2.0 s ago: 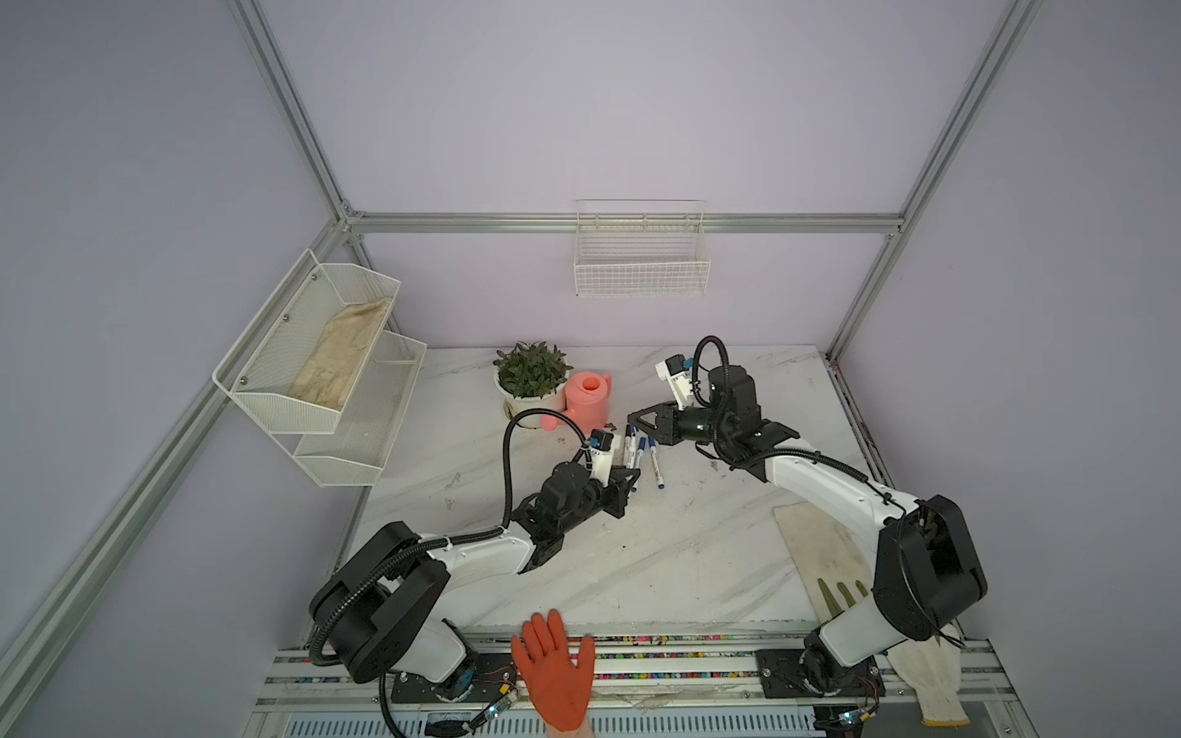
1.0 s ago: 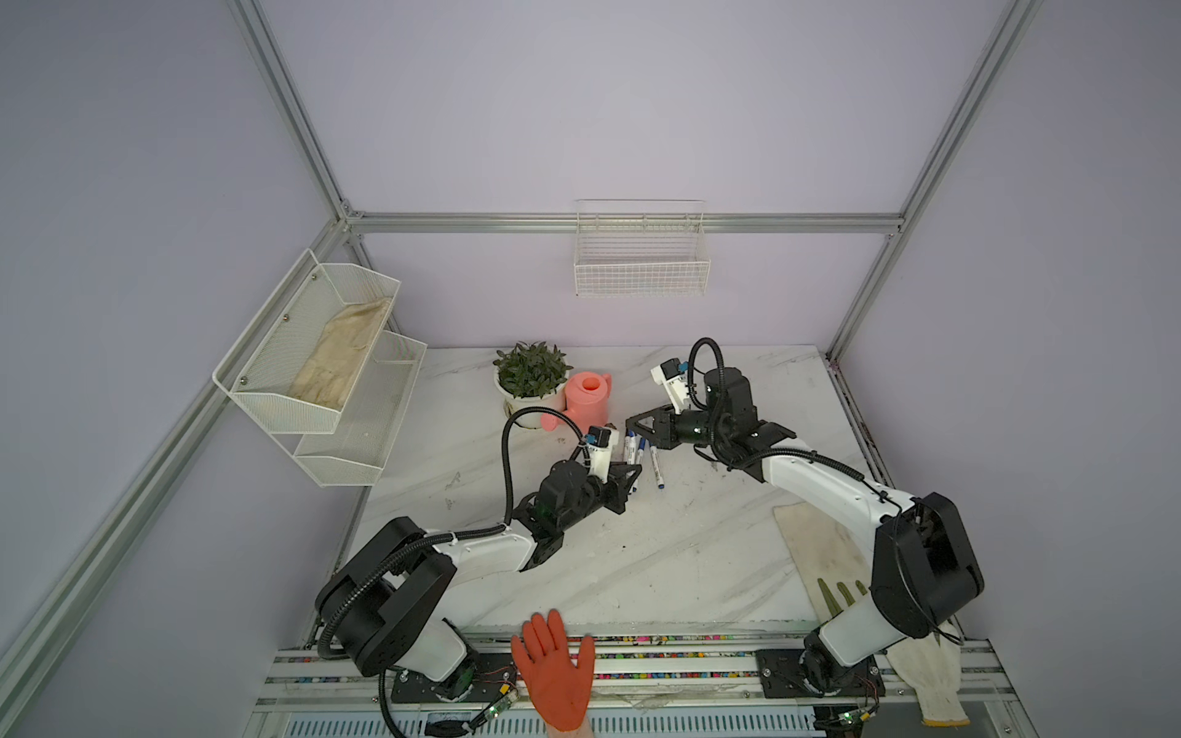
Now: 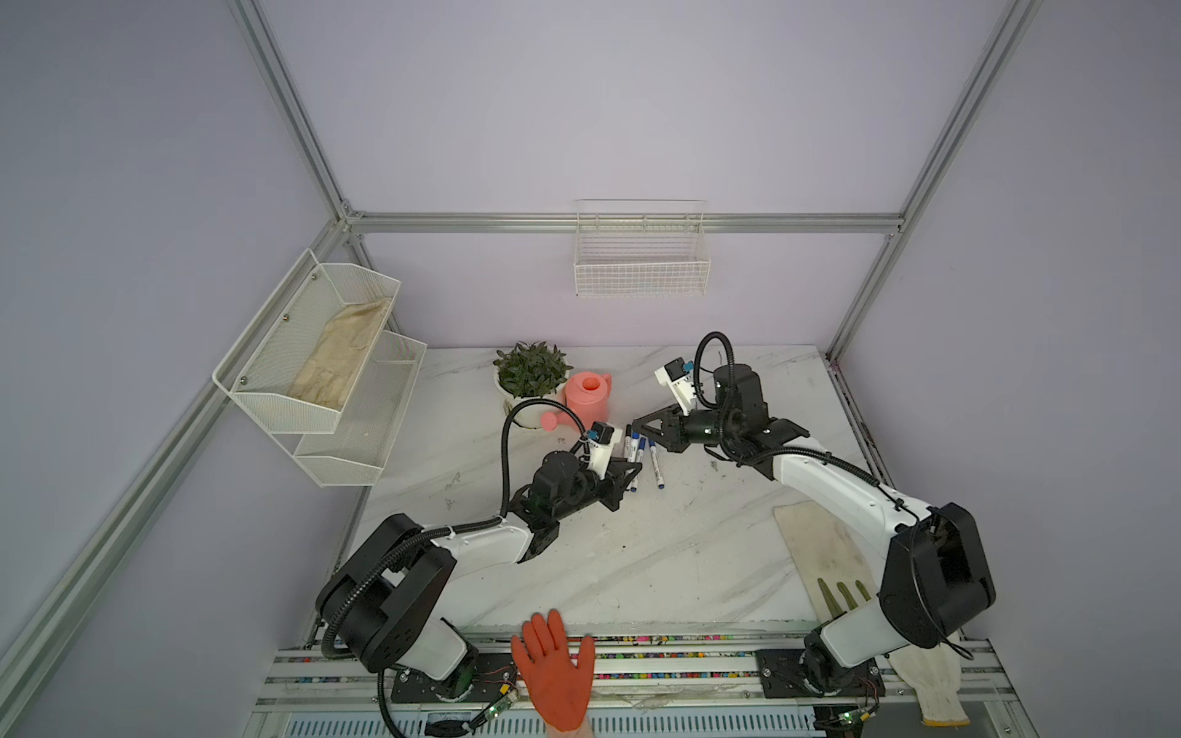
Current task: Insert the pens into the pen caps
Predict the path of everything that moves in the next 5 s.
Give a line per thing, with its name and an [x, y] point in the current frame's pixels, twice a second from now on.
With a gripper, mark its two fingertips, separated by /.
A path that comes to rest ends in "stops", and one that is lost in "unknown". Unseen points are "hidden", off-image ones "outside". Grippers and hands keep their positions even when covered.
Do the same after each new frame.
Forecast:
white marker pen: [631, 456] [629, 442] [627, 428] [626, 418] [627, 422] [628, 426] stops
blue pen cap: [635, 432] [633, 418] [631, 404] [629, 394] [631, 397] [632, 401] [633, 406] stops
robot's left gripper: [636, 461]/[639, 463] [636, 453]/[638, 455] [635, 440]/[638, 442] [633, 414]/[636, 417] [635, 422]/[639, 425] [637, 429]/[641, 431] [639, 430]/[642, 432] [636, 444]/[639, 446] [632, 444]/[636, 446] [624, 432]/[627, 434] [633, 424]/[636, 426]
robot's right gripper: [633, 430]/[636, 428] [634, 425]/[636, 423] [636, 415]/[639, 413] [639, 427]/[650, 421] [655, 401]/[668, 392] [621, 400]/[631, 392] [620, 399]/[625, 395] [624, 415]/[628, 413] [619, 416]/[623, 414] [618, 411]/[622, 409] [628, 406]/[632, 405]

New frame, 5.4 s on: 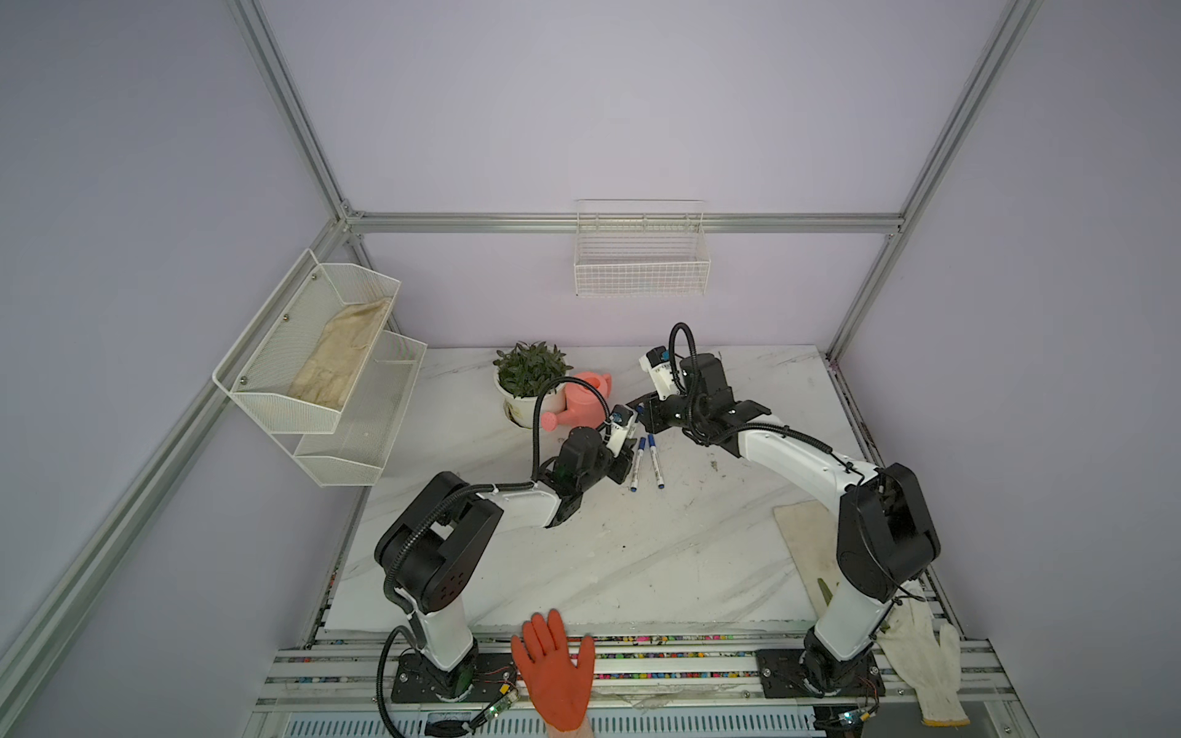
white marker pen: [631, 435] [627, 434] [633, 429] [634, 458] [638, 465] [627, 464] [612, 462] stops
blue pen cap: [638, 415] hidden [638, 404] [639, 434] [641, 444] [629, 444] [614, 441] [613, 437] [614, 435] [618, 440] [620, 443]
robot's left gripper: [632, 434]/[635, 436] [628, 433]/[632, 435] [637, 429]/[639, 431] [637, 462]/[640, 463] [650, 467]/[652, 469] [634, 470]/[637, 471] [608, 475]/[611, 476] [603, 464]/[607, 465] [610, 466]/[613, 467] [612, 463]/[619, 464] [607, 453]/[619, 454]
robot's right gripper: [627, 416]/[632, 415] [622, 416]/[627, 414] [625, 404]/[629, 403] [630, 428]/[633, 427] [628, 440]/[641, 440] [653, 410]/[670, 412] [666, 409]/[683, 412] stops

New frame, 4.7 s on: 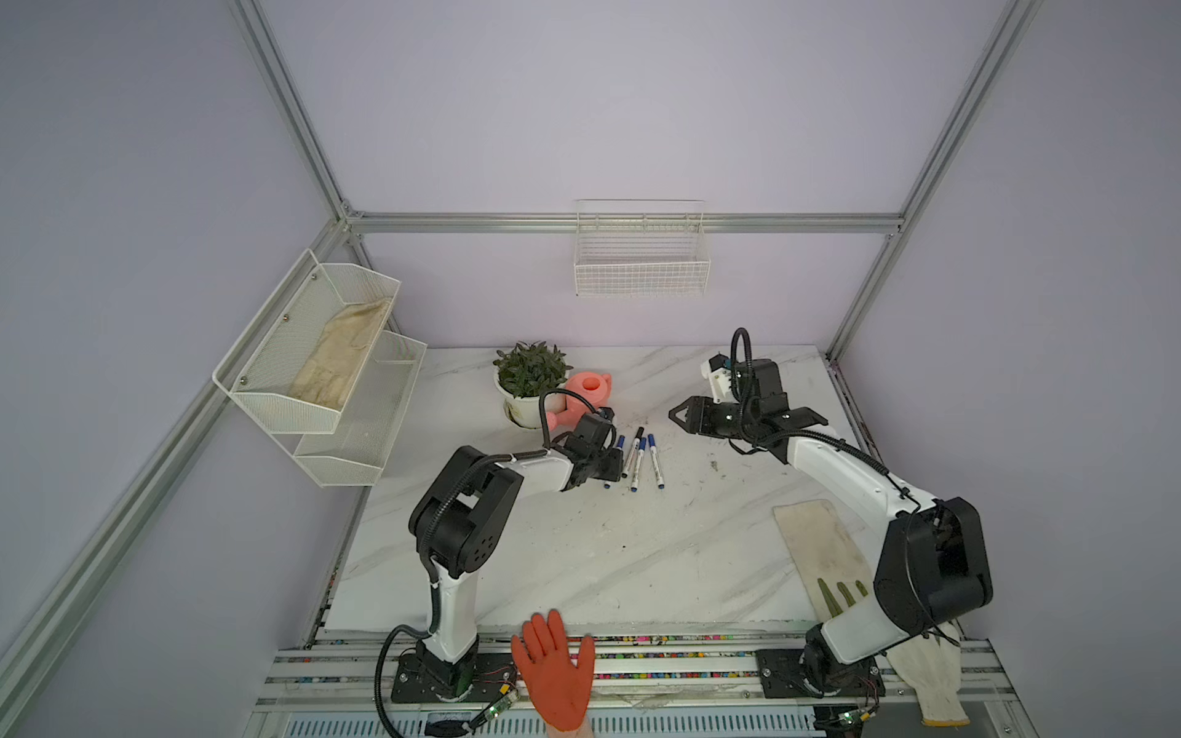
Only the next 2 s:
robot's left gripper: [612, 463]/[619, 464] [591, 430]/[608, 432] [460, 429]/[498, 416] [433, 455]/[477, 441] [442, 457]/[487, 449]
robot's right gripper: [671, 413]/[687, 417] [691, 408]/[711, 412] [744, 413]/[774, 420] [760, 411]/[803, 423] [753, 424]/[797, 430]

